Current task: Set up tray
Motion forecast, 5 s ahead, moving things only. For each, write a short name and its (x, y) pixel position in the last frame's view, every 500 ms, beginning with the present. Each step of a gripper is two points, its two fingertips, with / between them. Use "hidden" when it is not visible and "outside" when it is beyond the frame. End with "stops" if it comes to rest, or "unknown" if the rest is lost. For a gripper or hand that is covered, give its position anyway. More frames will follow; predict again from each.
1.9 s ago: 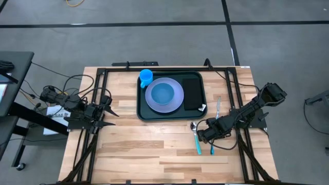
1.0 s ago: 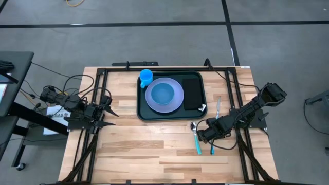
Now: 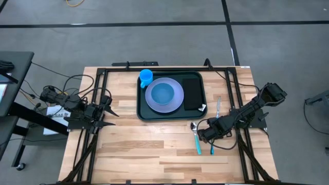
fork with teal handle: (212, 137) (211, 138) (211, 138) (209, 129) (207, 118) (199, 100) (196, 93) (194, 90) stops
robot's right gripper: (210, 137)/(213, 137) (212, 136)/(212, 136) (211, 137)/(211, 137) (211, 136)/(211, 136) (209, 123)/(209, 123) (200, 98)/(200, 98) (193, 89)/(193, 89) (192, 90)/(192, 90) (192, 89)/(192, 89) (192, 91)/(192, 91) (191, 92)/(193, 91)

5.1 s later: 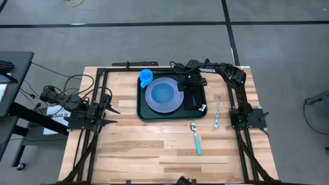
robot's left gripper: (121, 114)/(119, 122) (121, 114)/(119, 122) (120, 114)/(118, 121) (121, 114)/(118, 121) (132, 121)/(129, 128) (150, 132)/(147, 139) (141, 137)/(136, 143) (130, 128)/(127, 135) (124, 130)/(120, 138) (124, 131)/(120, 138) (123, 133)/(119, 140)
robot's right gripper: (191, 92)/(193, 91) (191, 87)/(193, 86) (202, 86)/(204, 85) (216, 105)/(219, 105) (214, 129)/(216, 128) (217, 140)/(220, 139) (204, 135)/(206, 134) (197, 129)/(199, 128) (195, 125)/(197, 124) (194, 125)/(196, 123) (191, 129)/(194, 127)

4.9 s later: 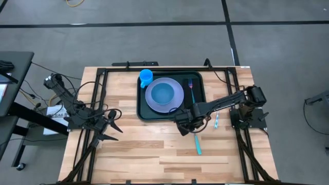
spoon with turquoise handle: (196, 138) (196, 138) (196, 138) (196, 138) (196, 138) (196, 138) (197, 137) (197, 132) (196, 121) (195, 102) (190, 93)
robot's left gripper: (123, 133)/(119, 140) (122, 134)/(118, 141) (122, 134)/(118, 141) (122, 134)/(118, 141) (122, 134)/(118, 141) (122, 134)/(118, 141) (122, 134)/(118, 141) (122, 135)/(118, 142) (122, 135)/(118, 142) (120, 124)/(117, 131) (118, 121)/(115, 128)
robot's right gripper: (192, 129)/(195, 127) (193, 132)/(198, 129) (193, 132)/(197, 130) (192, 135)/(197, 132) (194, 135)/(199, 133) (195, 135)/(197, 134) (195, 134)/(196, 134) (193, 131)/(194, 131) (191, 119)/(192, 119) (192, 95)/(192, 95) (188, 90)/(189, 89)

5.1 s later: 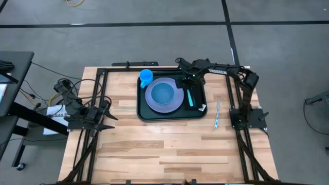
robot's right gripper: (187, 89)/(187, 89) (186, 90)/(186, 90) (186, 90)/(187, 90) (186, 90)/(187, 90) (188, 91)/(189, 91) (205, 91)/(207, 90) (214, 108)/(215, 108) (218, 112)/(220, 112) (217, 112)/(220, 112) (215, 111)/(219, 111) (215, 114)/(219, 115)

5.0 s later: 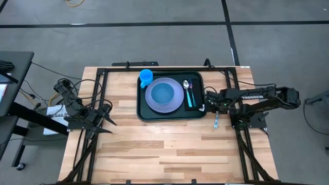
knife with light blue handle: (217, 113) (216, 113) (215, 112) (212, 108) (206, 99) (201, 95) (199, 95) stops
robot's right gripper: (215, 114)/(219, 115) (216, 114)/(217, 114) (213, 112)/(213, 112) (213, 110)/(213, 110) (205, 97)/(205, 97) (198, 90)/(198, 91) (198, 94)/(198, 94) (197, 94)/(197, 94) stops

